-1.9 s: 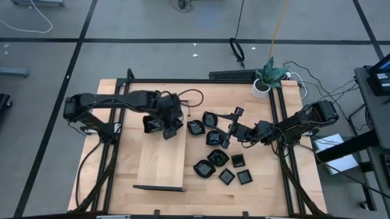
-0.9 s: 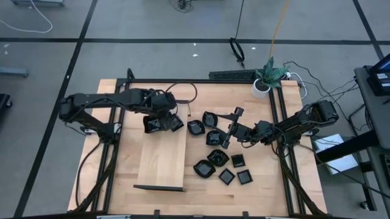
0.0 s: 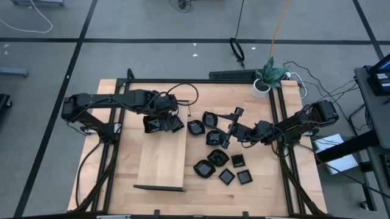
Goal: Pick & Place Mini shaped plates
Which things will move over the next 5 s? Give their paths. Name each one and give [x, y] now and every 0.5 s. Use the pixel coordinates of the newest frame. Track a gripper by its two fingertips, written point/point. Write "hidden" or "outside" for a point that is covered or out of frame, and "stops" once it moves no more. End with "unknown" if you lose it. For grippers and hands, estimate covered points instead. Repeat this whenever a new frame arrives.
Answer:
small black square plate: [175, 124] [178, 128] [181, 132] [183, 135] [183, 135] [183, 135] [182, 130] [180, 125] [180, 124] [178, 126] [177, 127]
robot's left gripper: [168, 110]/[171, 115] [168, 109]/[171, 114] [169, 114]/[172, 119] [168, 111]/[171, 116] [170, 101]/[173, 107] [168, 100]/[170, 107] stops
robot's right gripper: [211, 125]/[215, 115] [211, 125]/[215, 115] [211, 125]/[215, 115] [211, 125]/[215, 115] [202, 155]/[199, 146] [195, 150]/[192, 141] [188, 146]/[186, 136] [187, 139]/[186, 130] [189, 133]/[191, 124] [187, 134]/[188, 125] [190, 142]/[189, 133]

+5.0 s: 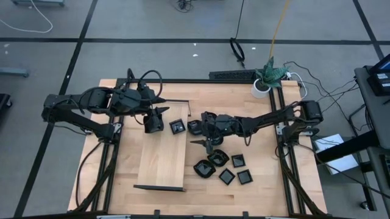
small black square plate: [238, 161] [238, 161] [238, 161] [238, 161] [237, 160] [232, 153] [217, 129] [211, 116] [209, 118] stops
robot's left gripper: [167, 100]/[169, 107] [166, 107]/[168, 114] [163, 121]/[164, 128] [163, 124]/[164, 130] [163, 124]/[164, 130] [164, 124]/[164, 130] [171, 123]/[171, 129] [196, 118]/[198, 126] [201, 113]/[204, 120] stops
robot's right gripper: [190, 142]/[189, 133] [214, 151]/[213, 142] [235, 156]/[236, 148] [238, 158]/[238, 152] [238, 155]/[238, 155] [235, 153]/[235, 153] [224, 127]/[224, 127] [219, 116]/[219, 116] [217, 117]/[217, 117] stops

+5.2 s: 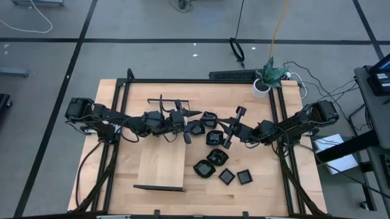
small black square plate: [208, 120] [208, 119] [194, 120] [177, 127] [176, 126] [175, 125] stops
robot's left gripper: [202, 112]/[204, 119] [203, 116]/[203, 117] [188, 115]/[188, 116] [176, 122]/[176, 122] [176, 119]/[176, 119] [174, 119]/[174, 120] [171, 111]/[171, 111] [172, 115]/[172, 116] [173, 114]/[174, 115] [169, 109]/[171, 115] [167, 104]/[168, 114]
robot's right gripper: [215, 120]/[215, 120] [215, 121]/[215, 120] [214, 129]/[218, 120] [215, 128]/[219, 118] [214, 128]/[218, 120] [214, 129]/[218, 120] [214, 128]/[218, 120] [214, 129]/[218, 120] [214, 129]/[218, 120] [214, 129]/[218, 120] [214, 132]/[218, 123]

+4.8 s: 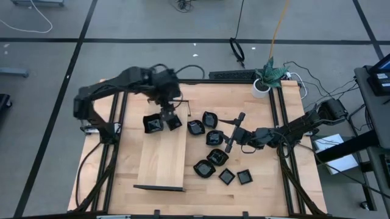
small black square plate: [245, 177] [245, 177] [245, 177] [245, 177] [243, 178] [234, 167] [216, 138] [199, 115] [196, 116] [194, 116] [177, 112]
robot's left gripper: [172, 102]/[174, 110] [157, 105]/[158, 115] [160, 119]/[160, 129] [160, 119]/[160, 129] [160, 119]/[160, 129] [160, 119]/[161, 129] [171, 124]/[171, 134] [186, 119]/[188, 130] [191, 113]/[194, 124] [192, 113]/[192, 114] [174, 108]/[175, 108]
robot's right gripper: [214, 129]/[218, 120] [217, 139]/[219, 130] [245, 168]/[245, 160] [246, 175]/[245, 170] [244, 174]/[244, 172] [240, 171]/[240, 171] [222, 133]/[222, 133] [206, 111]/[206, 111] [203, 112]/[203, 112] [201, 116]/[201, 116] [203, 127]/[209, 119]

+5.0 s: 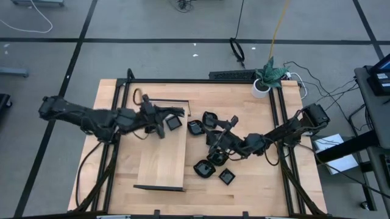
small black square plate: [177, 112] [175, 117] [175, 119] [174, 122] [173, 124] stops
small black square plate: [227, 176] [227, 176] [227, 176] [227, 176] [227, 176] [227, 176] [227, 176] [227, 176] [227, 177] [227, 176] [218, 164]
robot's left gripper: [174, 108]/[175, 108] [173, 112]/[173, 113] [170, 114]/[170, 114] [170, 114]/[170, 115] [170, 117]/[171, 120] [170, 113]/[170, 118] [161, 102]/[163, 108] [159, 99]/[162, 105] [159, 99]/[161, 106] [159, 99]/[161, 106] [162, 102]/[165, 108]
robot's right gripper: [203, 127]/[209, 119] [204, 125]/[210, 117] [204, 127]/[209, 119] [204, 127]/[209, 119] [204, 127]/[209, 119] [206, 130]/[210, 121] [224, 161]/[225, 153] [226, 174]/[230, 168] [228, 173]/[230, 171] [231, 173]/[231, 173] [219, 158]/[219, 158]

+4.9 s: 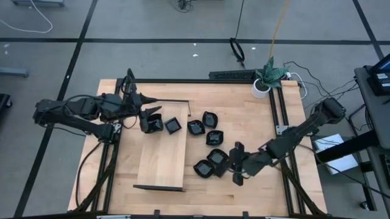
small black square plate: [221, 170] [207, 143] [194, 116] [193, 116] [189, 116] [182, 120] [175, 123] [172, 125] stops
robot's left gripper: [160, 100]/[162, 106] [182, 114]/[184, 120] [188, 110]/[189, 117] [190, 110]/[192, 117] [186, 112]/[186, 112] [172, 107]/[172, 107] [170, 117]/[170, 117] [169, 118]/[169, 120] [169, 112]/[171, 120] [152, 97]/[155, 107] [149, 106]/[151, 116]
robot's right gripper: [222, 166]/[222, 166] [207, 124]/[207, 124] [201, 116]/[201, 116] [201, 116]/[201, 116] [199, 120]/[199, 120] [198, 126]/[200, 122] [198, 127]/[200, 122] [198, 127]/[200, 122] [198, 127]/[201, 122] [207, 131]/[208, 126] [210, 124]/[212, 120]

